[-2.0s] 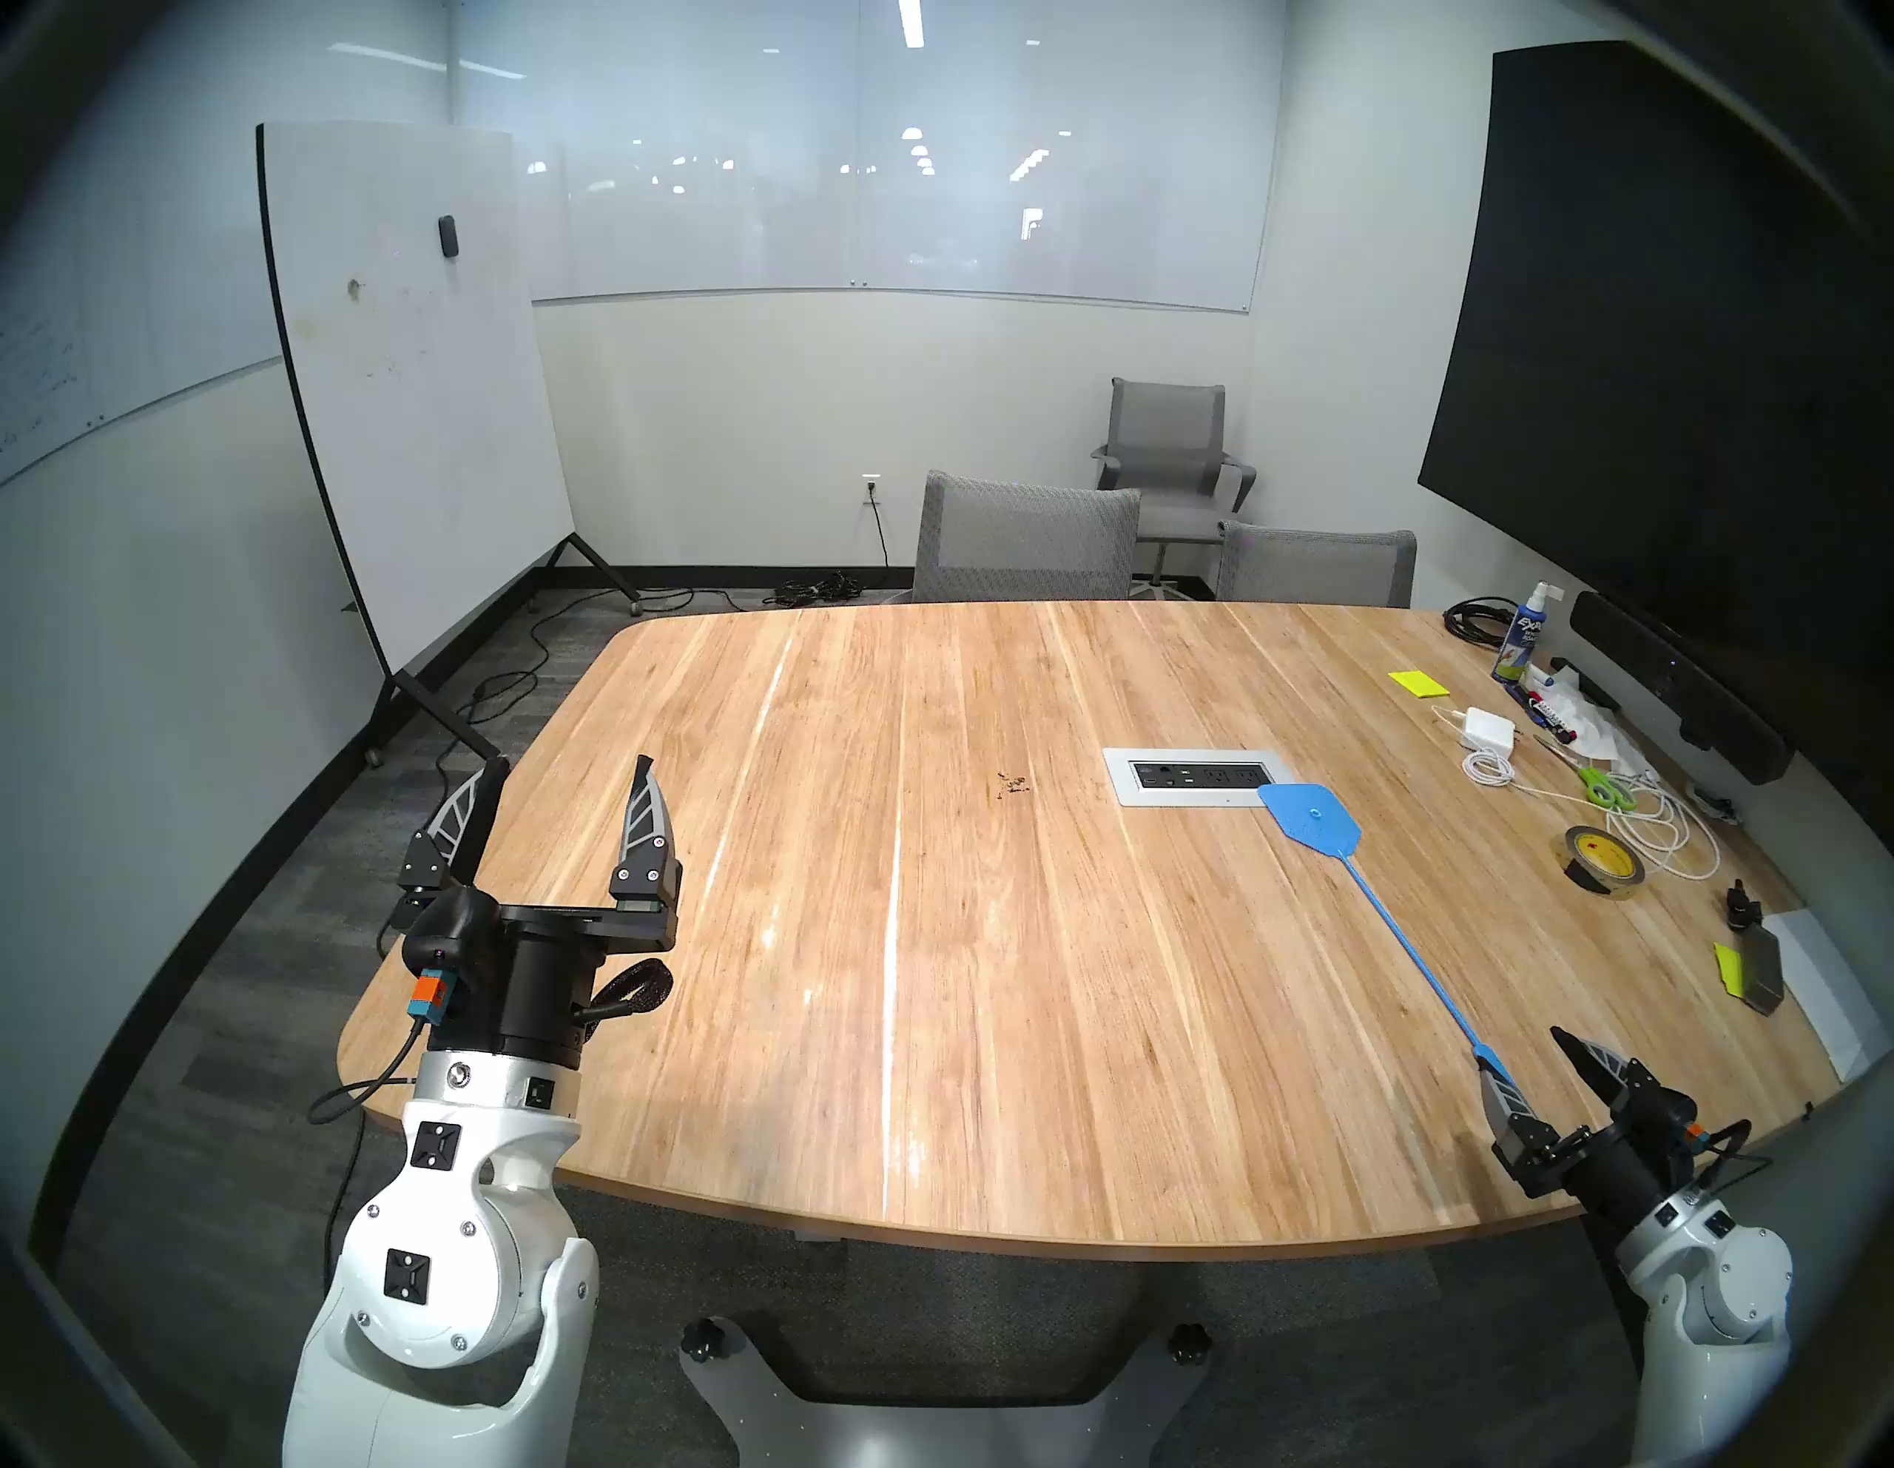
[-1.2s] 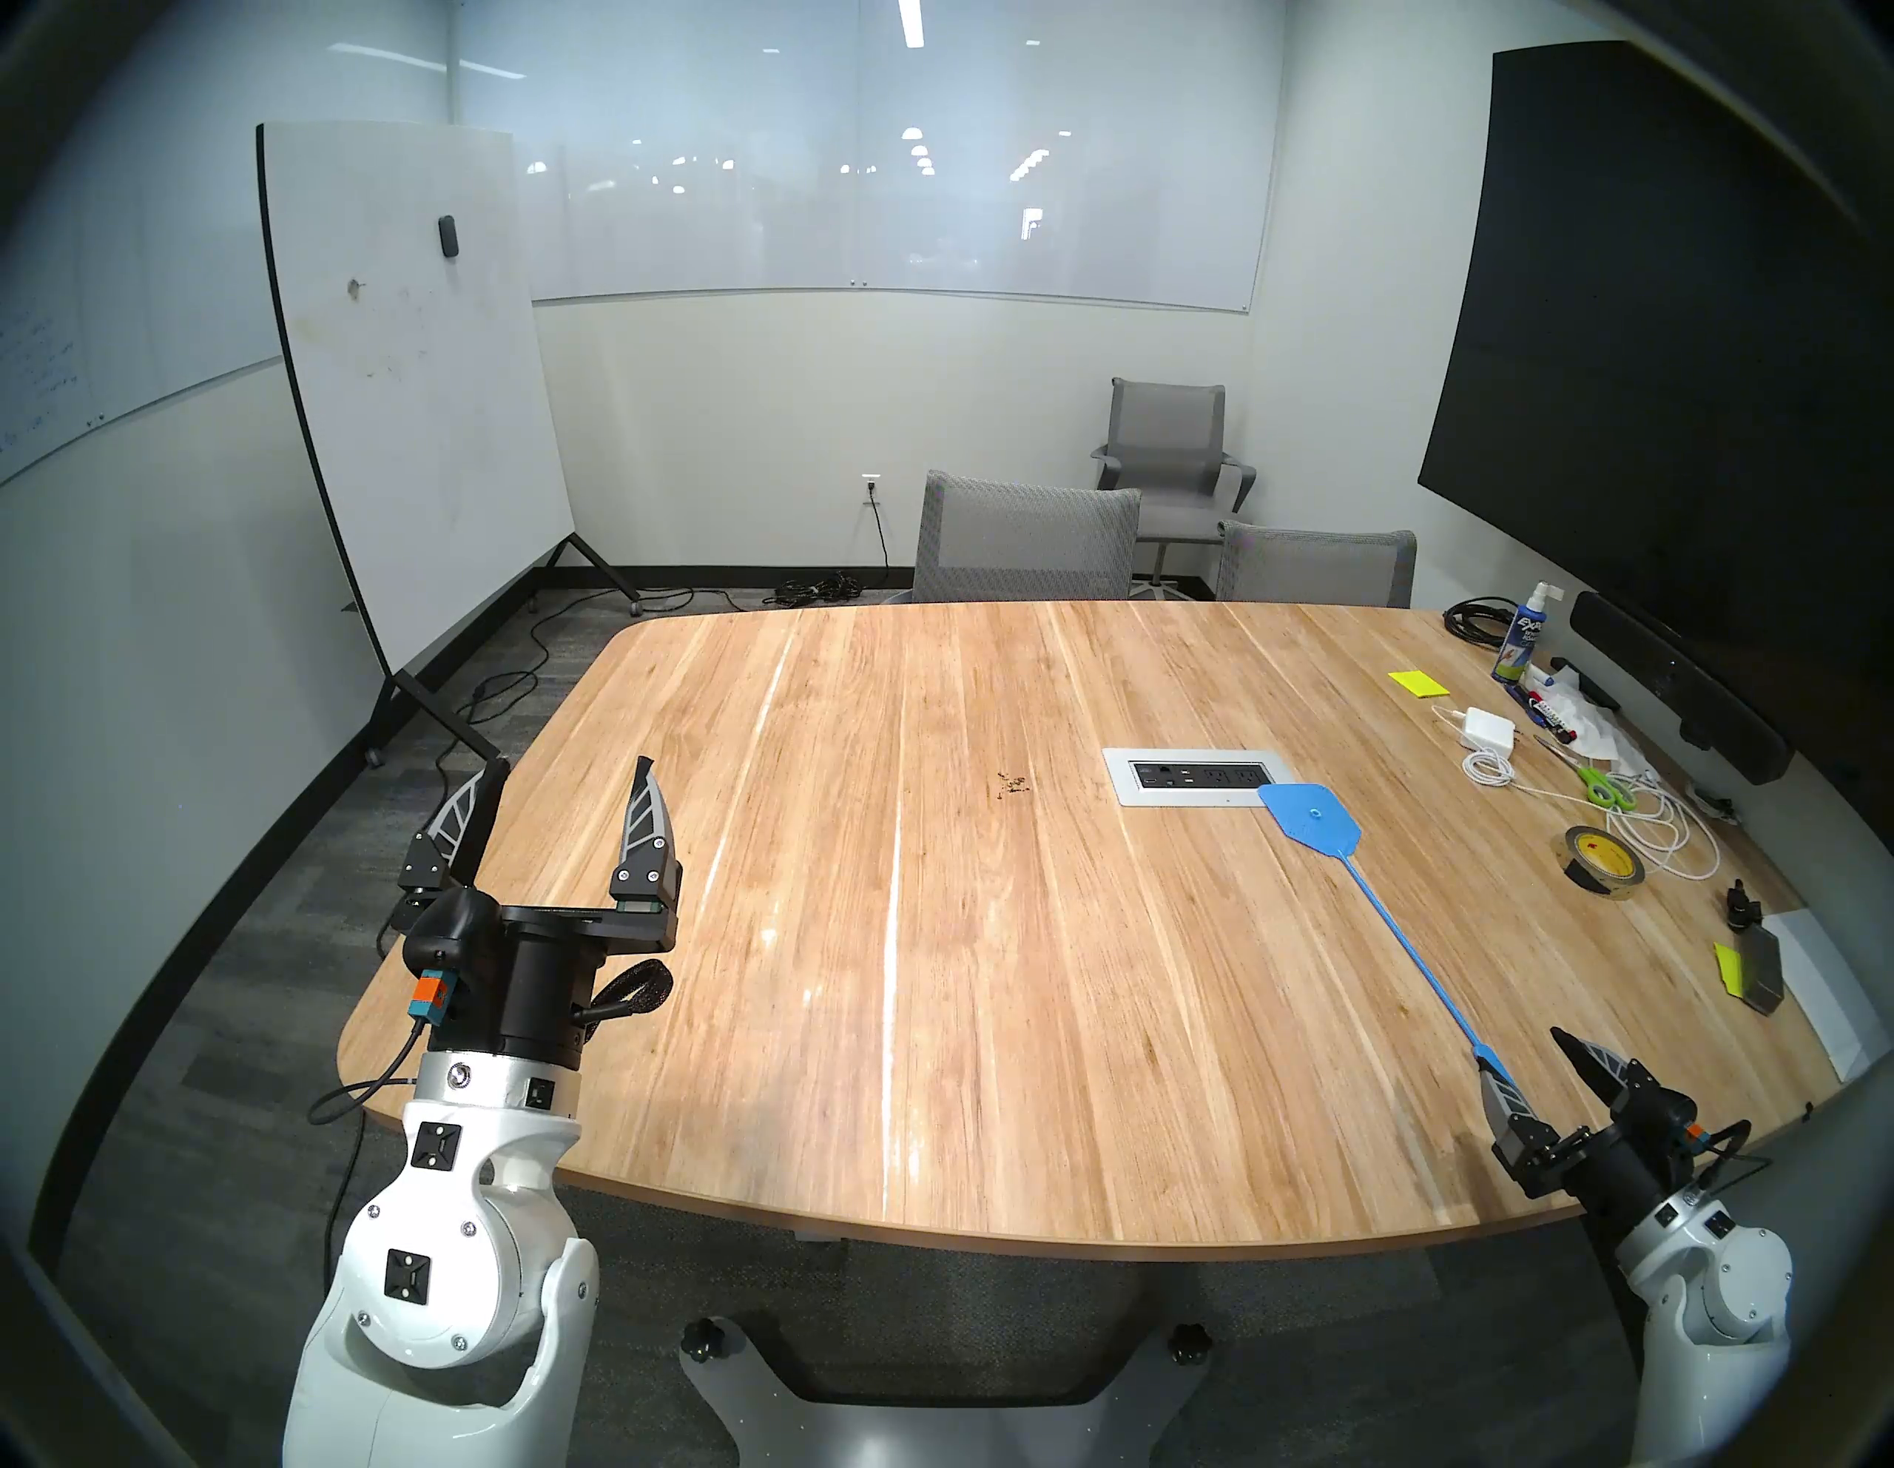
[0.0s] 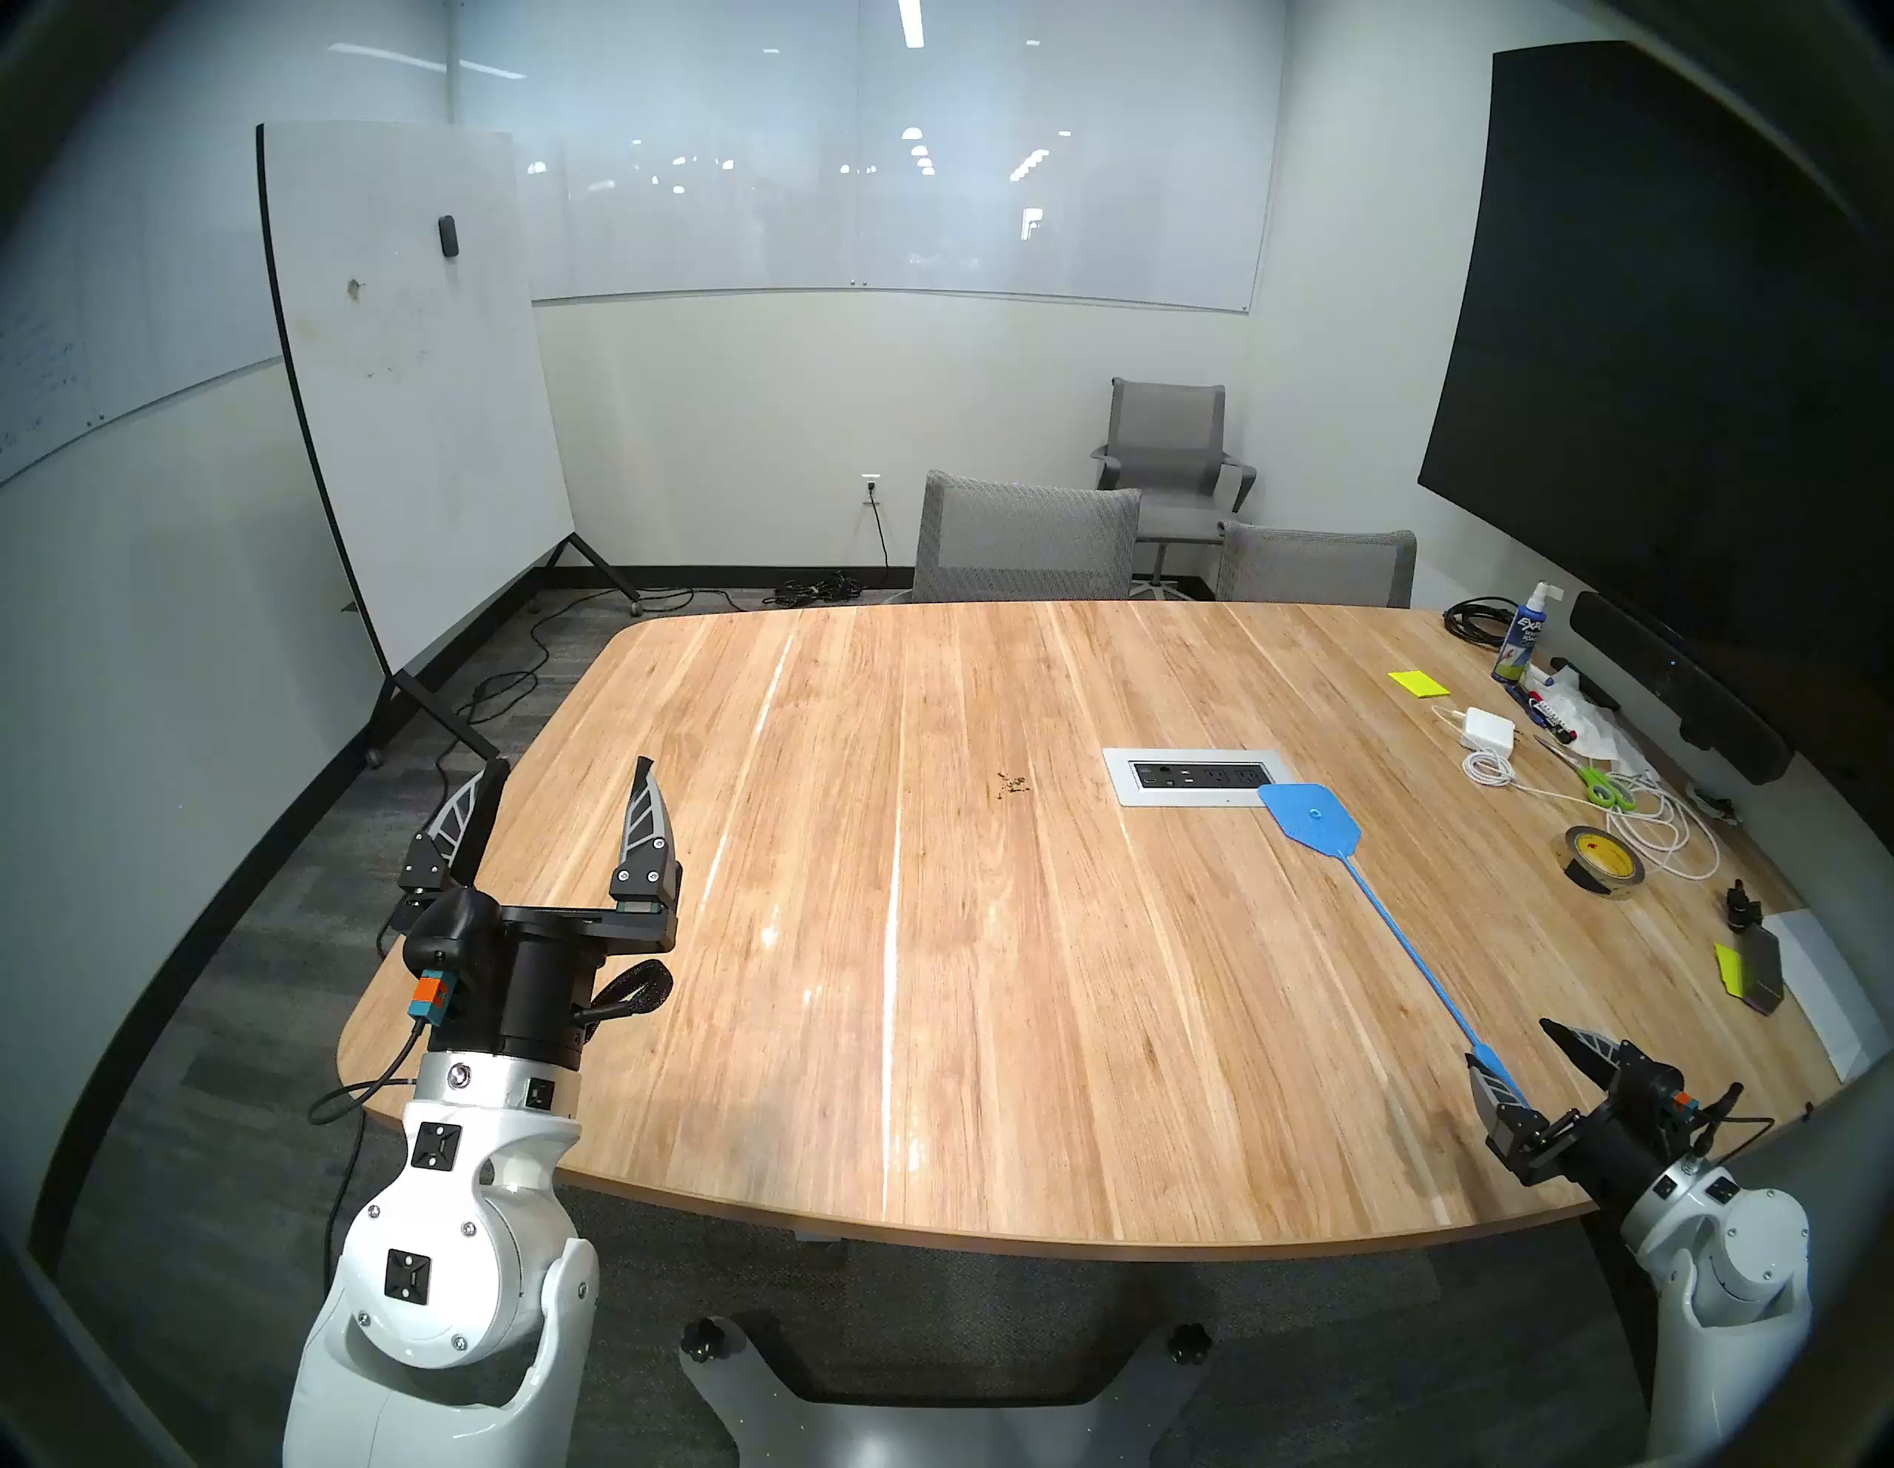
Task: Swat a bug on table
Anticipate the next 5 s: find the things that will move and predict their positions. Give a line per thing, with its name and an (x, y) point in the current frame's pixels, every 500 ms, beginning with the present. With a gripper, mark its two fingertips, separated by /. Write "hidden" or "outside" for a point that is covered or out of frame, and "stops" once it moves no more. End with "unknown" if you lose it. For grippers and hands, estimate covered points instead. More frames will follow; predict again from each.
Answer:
robot's right gripper: (1548, 1034)/(1475, 1067) (1541, 998)/(1471, 1026) (1516, 984)/(1453, 1005) (1471, 978)/(1412, 998) (1464, 943)/(1401, 963) (1449, 918)/(1386, 939) (1440, 900)/(1376, 917) (1422, 901)/(1359, 914) (1417, 888)/(1354, 900) (1392, 878)/(1330, 888) (1370, 877)/(1325, 883)

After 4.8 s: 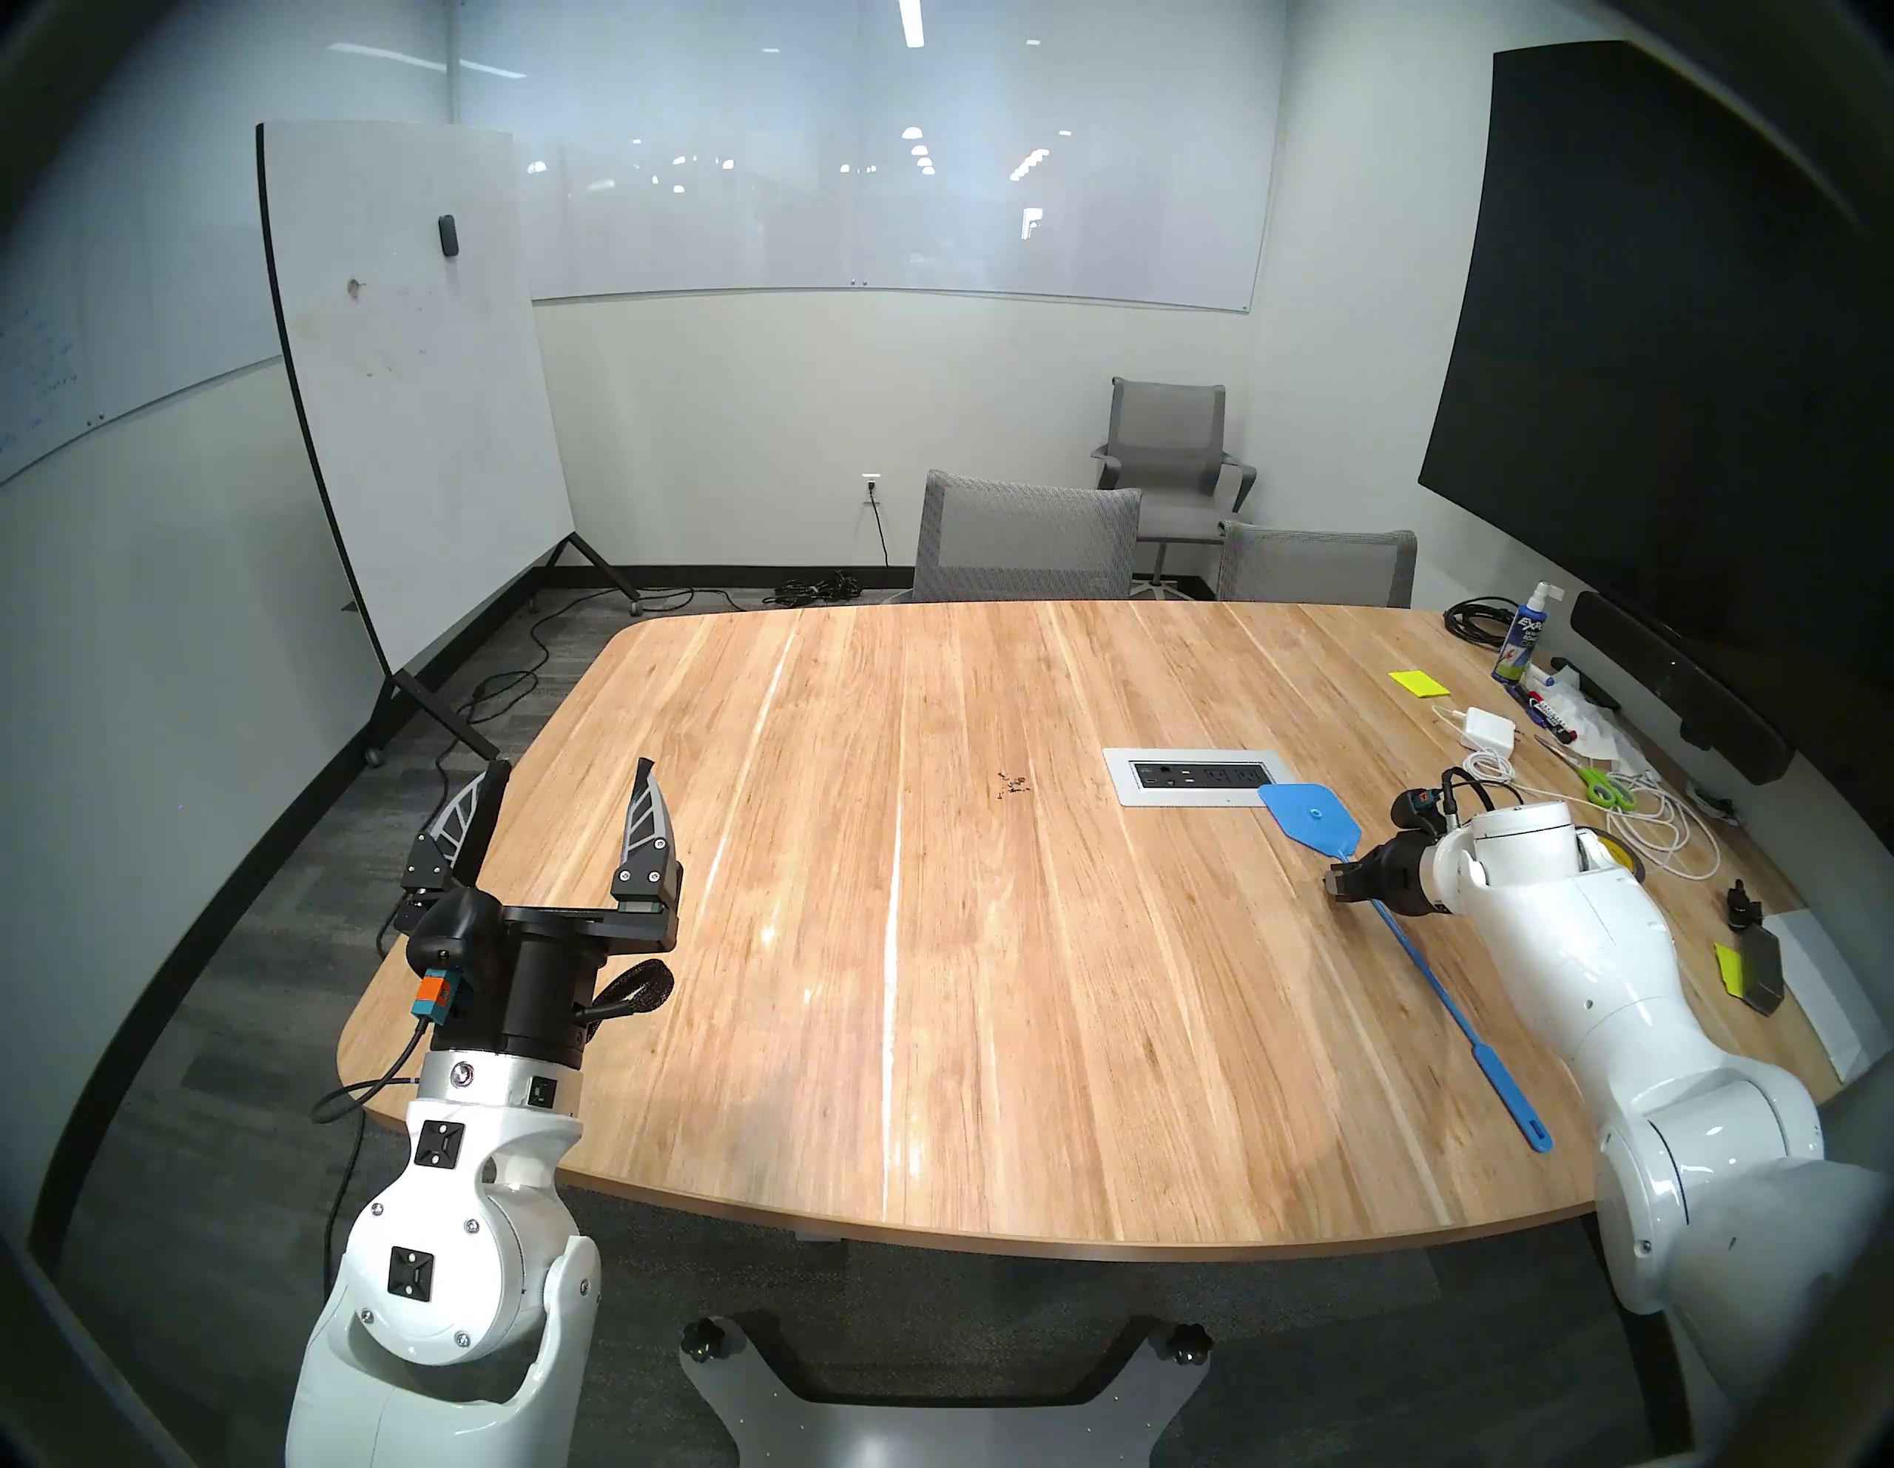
blue fly swatter: (1400, 938) (1401, 938) (1402, 938) (1410, 951) (1418, 966) (1412, 965) (1378, 949) (1335, 928) (1310, 913) (1288, 912) (1263, 923)
robot's right gripper: (1381, 876)/(1324, 884) (1361, 877)/(1335, 880) (1363, 877)/(1346, 879) (1362, 896)/(1360, 897) (1366, 917)/(1365, 918) (1357, 921)/(1355, 922) (1327, 905)/(1326, 906) (1272, 877)/(1271, 879) (1249, 851)/(1247, 853) (1224, 846)/(1222, 847) (1198, 862)/(1197, 863)

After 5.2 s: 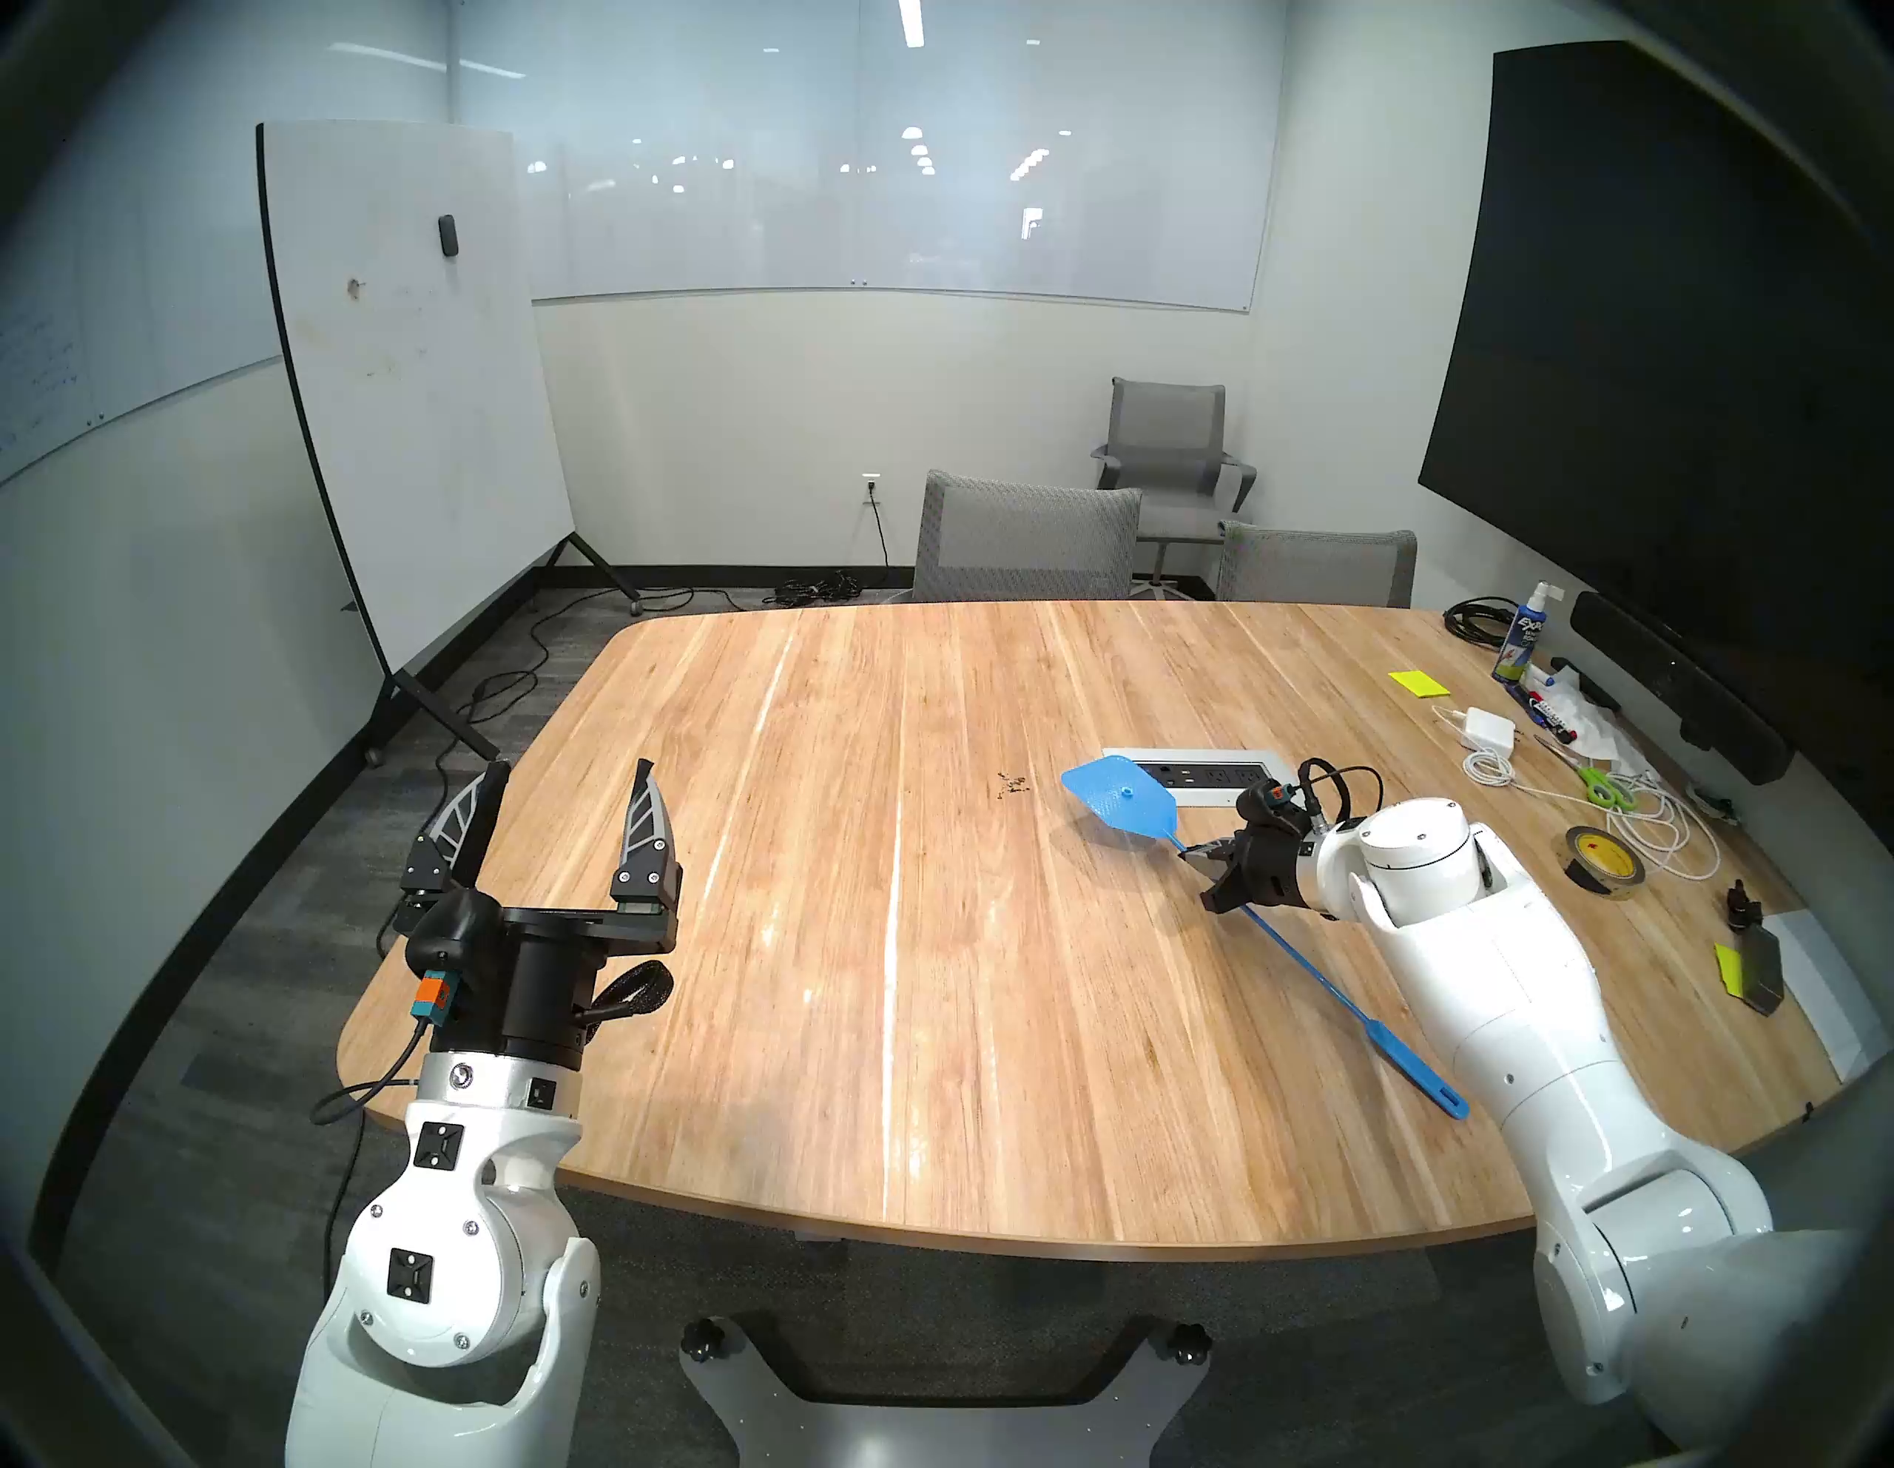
blue fly swatter: (1255, 917) (1234, 894) (1193, 861) (1183, 856) (1175, 869) (1170, 882) (1175, 889) (1177, 862) (1185, 835) (1174, 849) (1179, 883)
robot's right gripper: (1191, 856)/(1189, 858) (1169, 835)/(1167, 837) (1132, 804)/(1130, 805) (1121, 783)/(1119, 784) (1106, 801)/(1105, 803) (1105, 843)/(1104, 845) (1110, 852)/(1108, 854) (1116, 813)/(1114, 814) (1127, 780)/(1126, 781) (1109, 794)/(1108, 796) (1117, 846)/(1116, 847)

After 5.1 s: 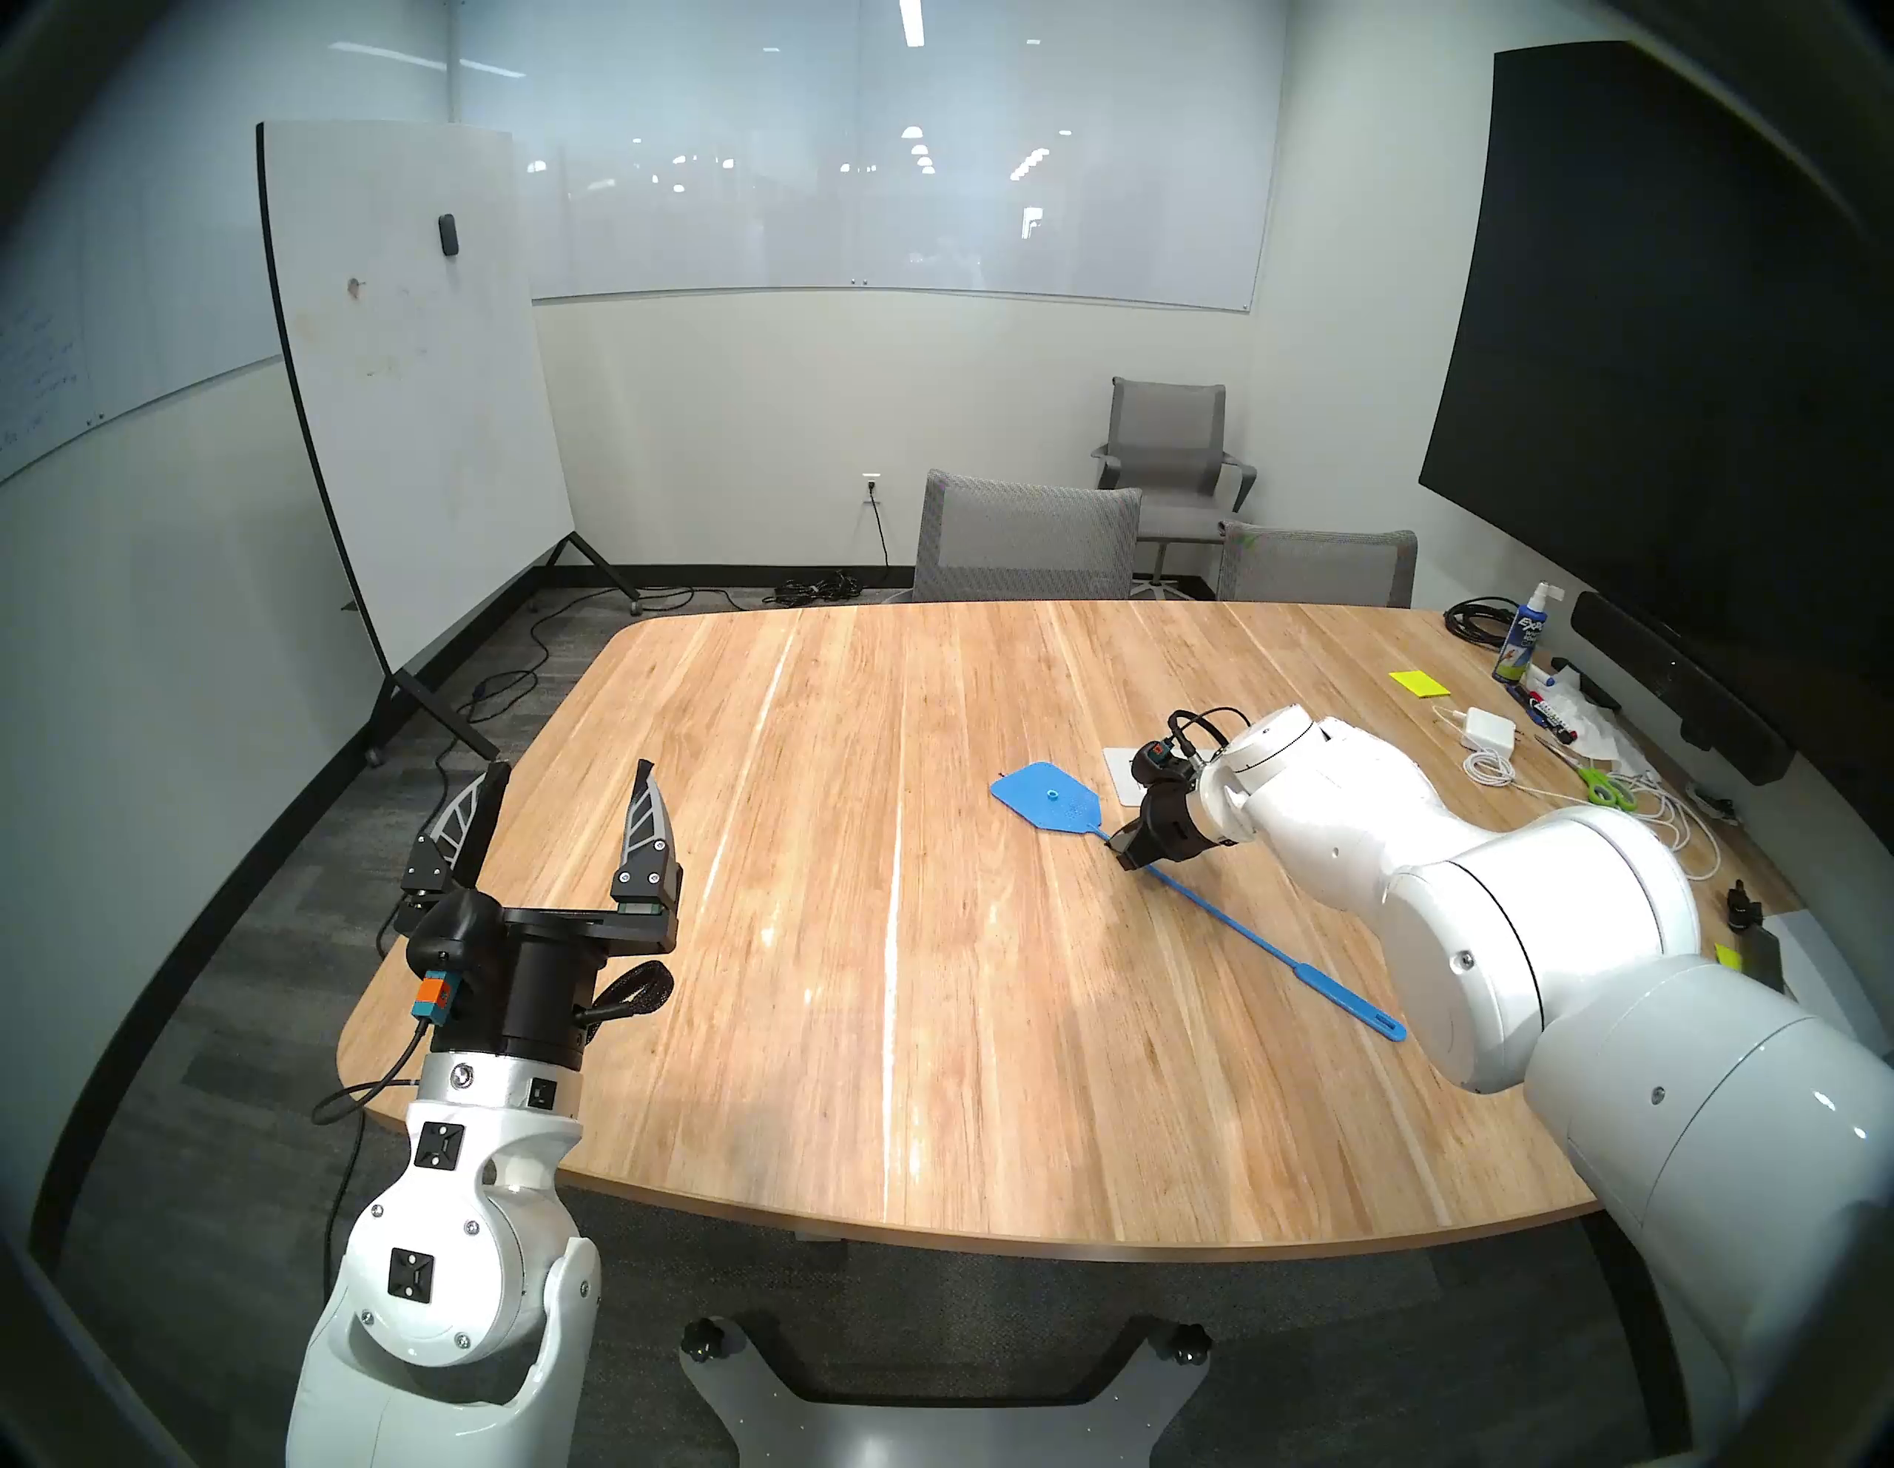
blue fly swatter: (1181, 891) (1187, 882) (1172, 846) (1157, 864) (1162, 884) (1172, 872) (1180, 858) (1178, 876) (1178, 891) (1203, 899) (1206, 910)
robot's right gripper: (1118, 846)/(1116, 847) (1121, 836)/(1120, 837) (1112, 794)/(1111, 796) (1096, 812)/(1095, 813) (1098, 844)/(1097, 846) (1107, 827)/(1106, 828) (1123, 794)/(1121, 795) (1112, 849)/(1110, 850) (1112, 847)/(1111, 849) (1150, 848)/(1149, 849) (1154, 851)/(1153, 853)

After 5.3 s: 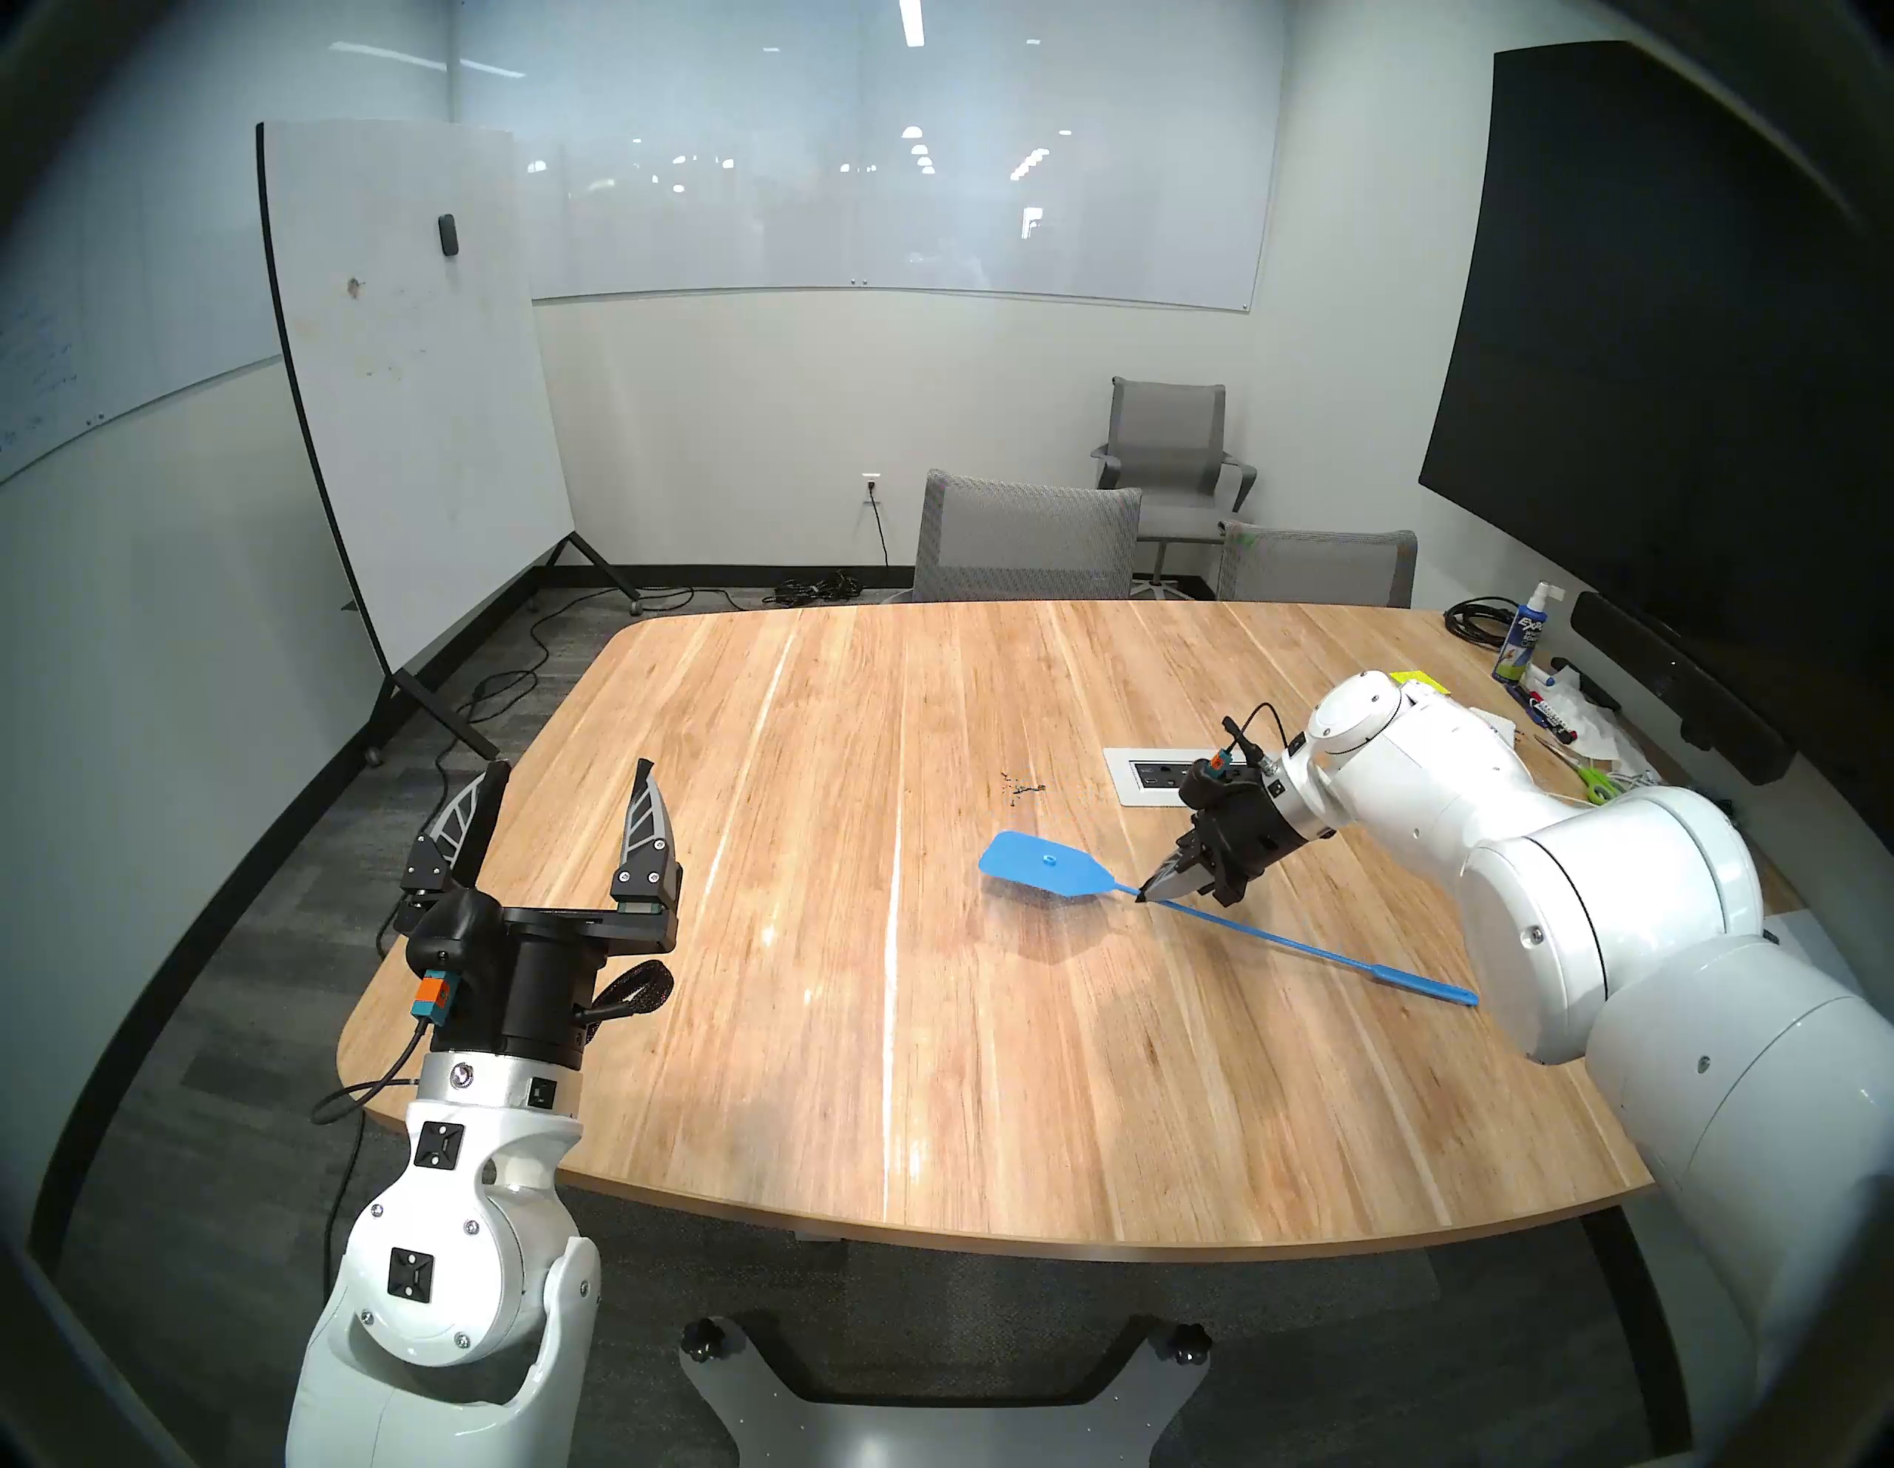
blue fly swatter: (1207, 917) (1196, 957) stops
robot's right gripper: (1148, 895)/(1147, 897) (1135, 959)/(1135, 961) (1132, 958)/(1136, 980) (1147, 910)/(1154, 960) (1199, 828)/(1198, 878) (1269, 798)/(1254, 833) (1333, 850)/(1312, 872) (1370, 894)/(1350, 911) (1375, 897)/(1357, 917) (1354, 870)/(1337, 894) (1344, 867)/(1321, 893)

